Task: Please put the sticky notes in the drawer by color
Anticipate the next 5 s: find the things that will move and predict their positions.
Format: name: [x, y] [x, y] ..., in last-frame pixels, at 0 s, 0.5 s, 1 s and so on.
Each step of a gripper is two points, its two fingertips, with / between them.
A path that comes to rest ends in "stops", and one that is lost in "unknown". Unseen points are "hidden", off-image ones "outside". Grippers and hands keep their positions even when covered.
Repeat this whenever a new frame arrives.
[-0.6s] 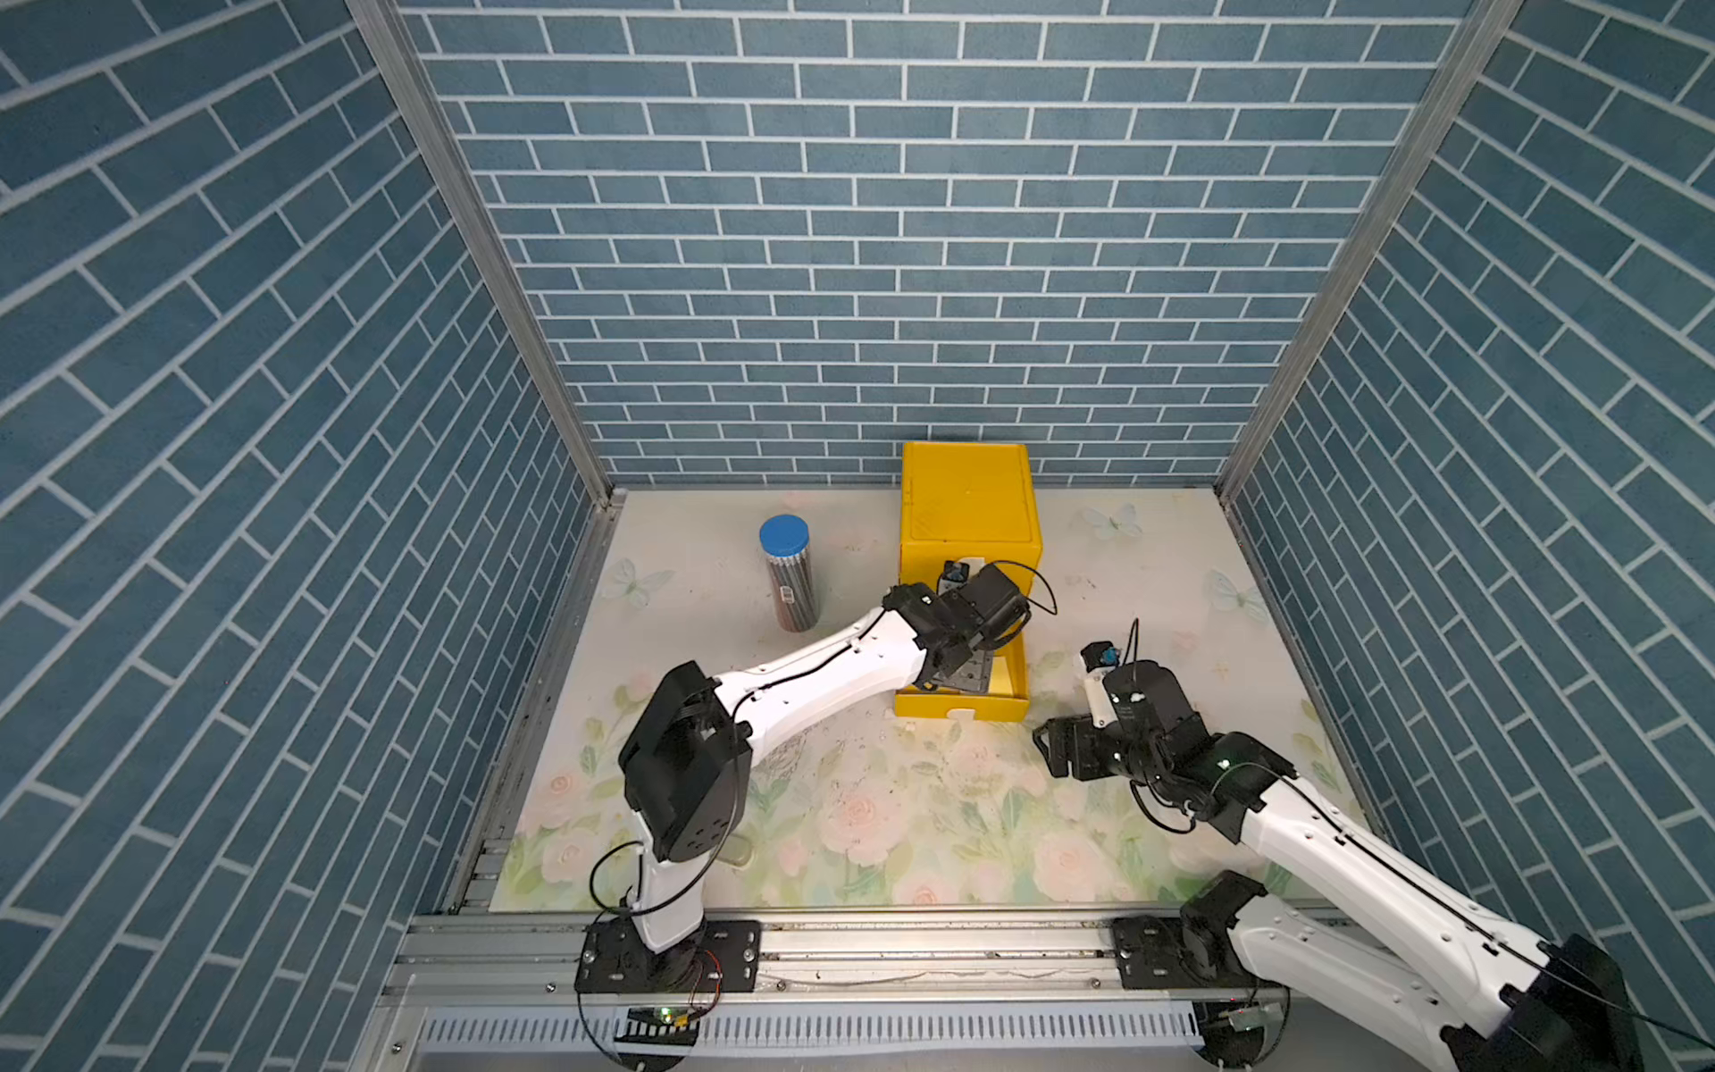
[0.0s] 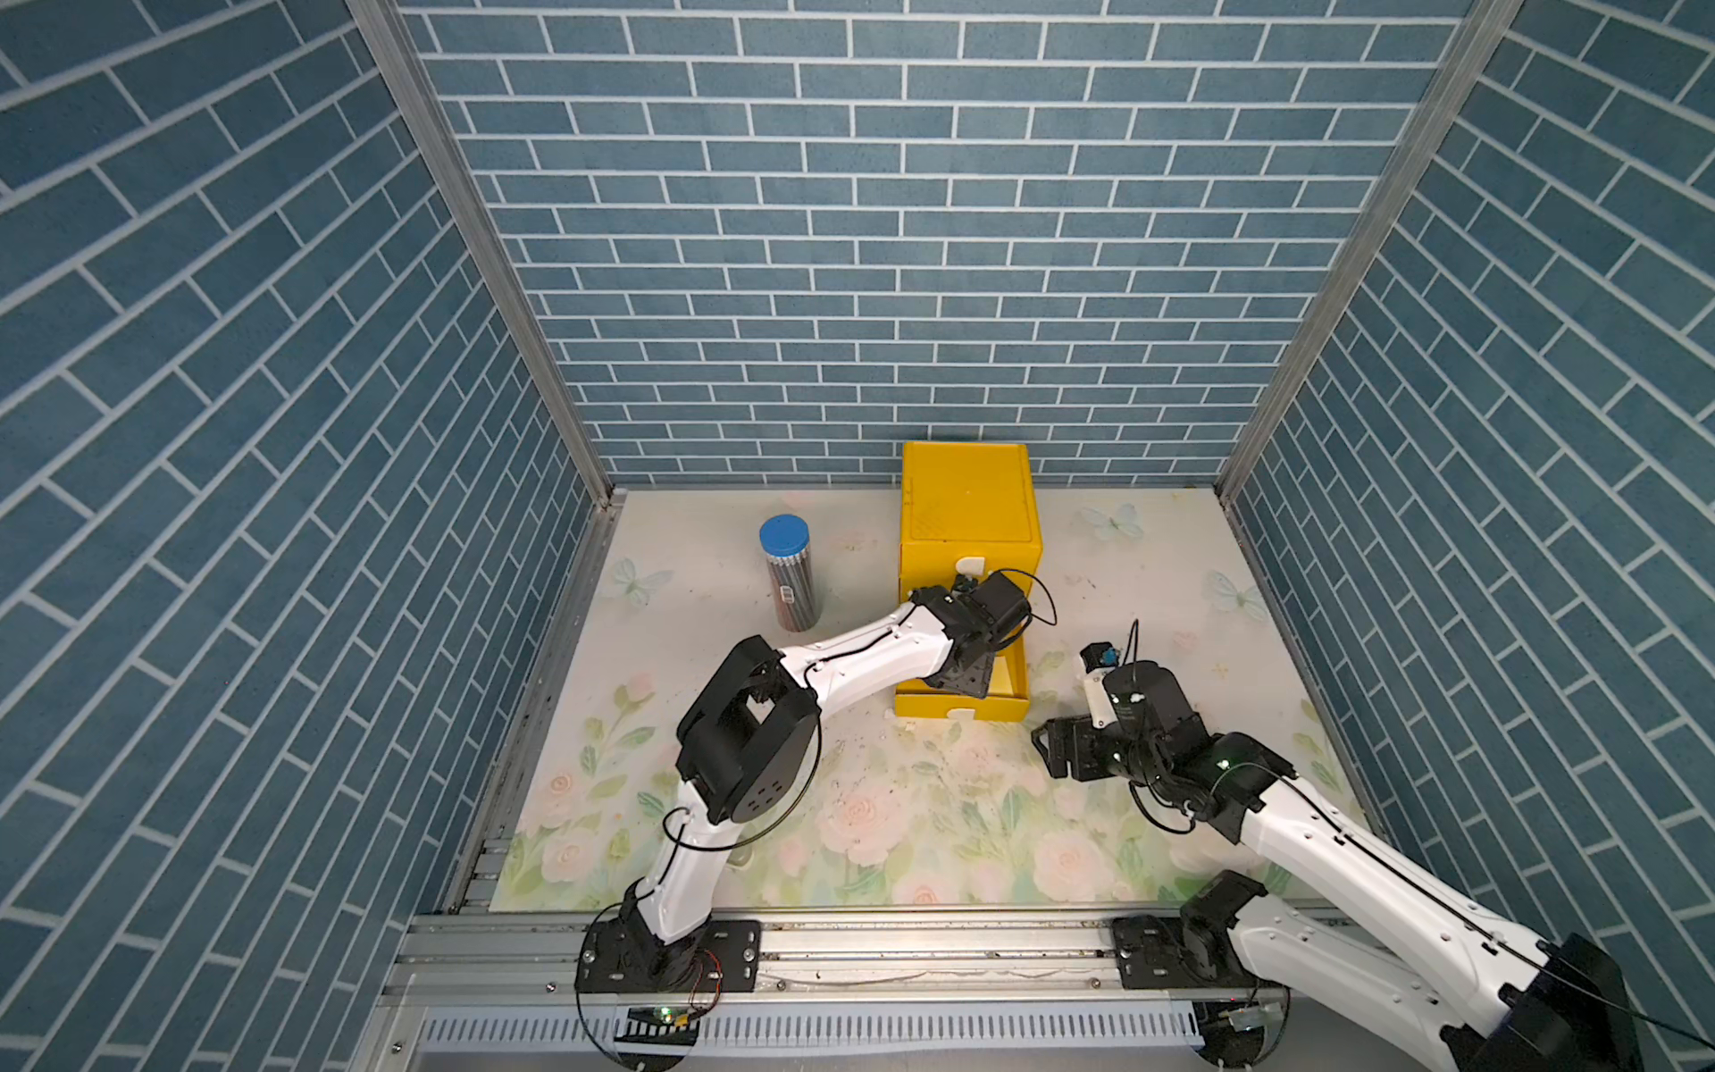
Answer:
yellow drawer with white handle: [962, 667] [962, 667] [962, 667] [962, 667] [962, 667] [959, 643] [961, 616] stops
robot's left gripper: [915, 661]/[966, 675] [918, 664]/[970, 679] [915, 664]/[973, 680] [965, 540]/[1034, 553] [891, 471]/[948, 471] [889, 508]/[939, 508] [893, 509]/[942, 509] [893, 512]/[946, 514] [720, 470]/[807, 472] [675, 626]/[749, 621] [667, 631]/[737, 627]
robot's right gripper: [1035, 736]/[1088, 729] [1033, 738]/[1087, 732] [1033, 738]/[1086, 731] [989, 740]/[1022, 727] [937, 753]/[964, 735] [926, 710]/[959, 688] [921, 647]/[957, 621] [923, 639]/[962, 612] [1026, 562]/[1104, 532] [1113, 648]/[1186, 638] [1133, 637]/[1202, 638]

